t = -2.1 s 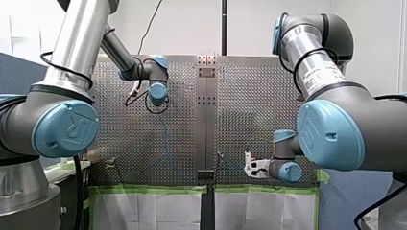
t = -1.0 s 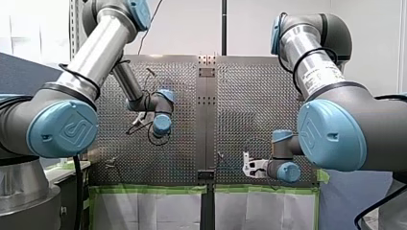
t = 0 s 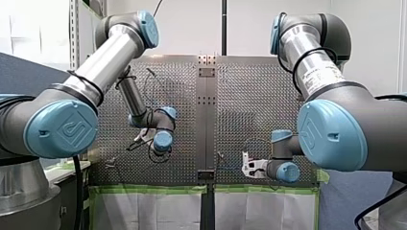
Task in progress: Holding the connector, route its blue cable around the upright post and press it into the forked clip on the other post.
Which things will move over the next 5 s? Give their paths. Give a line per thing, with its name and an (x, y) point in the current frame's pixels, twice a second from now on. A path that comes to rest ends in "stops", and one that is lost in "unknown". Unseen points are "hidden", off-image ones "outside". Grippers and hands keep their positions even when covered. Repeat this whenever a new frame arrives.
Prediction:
robot's left gripper: (161, 152) (162, 162) (169, 163) (176, 164) (179, 161) (175, 162) (172, 164) (168, 164) (166, 156) (168, 157) (172, 159)

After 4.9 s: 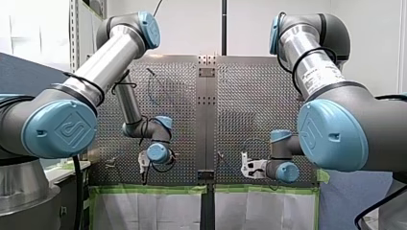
robot's left gripper: (170, 158) (175, 159) (175, 168) (172, 183) (176, 180) (177, 175) (182, 172) (188, 177) (195, 173) (202, 172) (205, 172)

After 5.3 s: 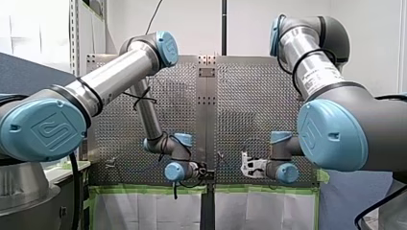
robot's left gripper: (205, 169) (216, 164) (219, 168) (209, 166) (199, 164) (199, 162) (206, 161) (208, 162) (207, 161) (206, 161) (209, 162)

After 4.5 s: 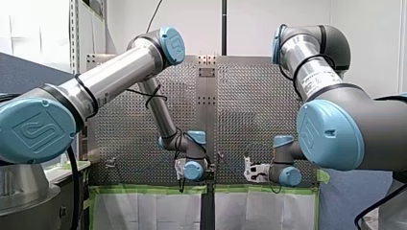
robot's right gripper: (252, 168) (254, 165) (256, 163) (256, 165) (258, 167) (259, 162) (257, 162) (258, 164) (260, 159) stops

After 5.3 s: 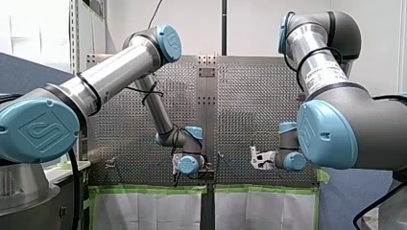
robot's left gripper: (204, 160) (203, 161) (203, 161) (200, 163) (198, 165) (195, 165) (195, 164) (193, 164) (195, 163) stops
robot's right gripper: (260, 157) (262, 156) (265, 160) (264, 160) (260, 162) (259, 163) (263, 161) (262, 163) (266, 169) (269, 168) (272, 168)

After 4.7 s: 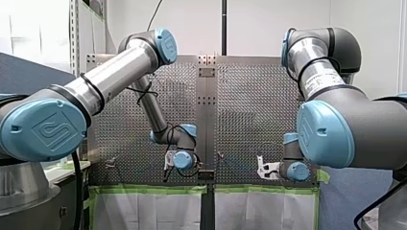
robot's left gripper: (195, 161) (196, 160) (197, 156) (197, 153) (198, 151) (199, 149) (199, 149) (198, 149) (199, 151) (202, 156) (207, 152)
robot's right gripper: (270, 168) (272, 168) (275, 167) (277, 165) (279, 161) (283, 156) (288, 154) (288, 153) (288, 153) stops

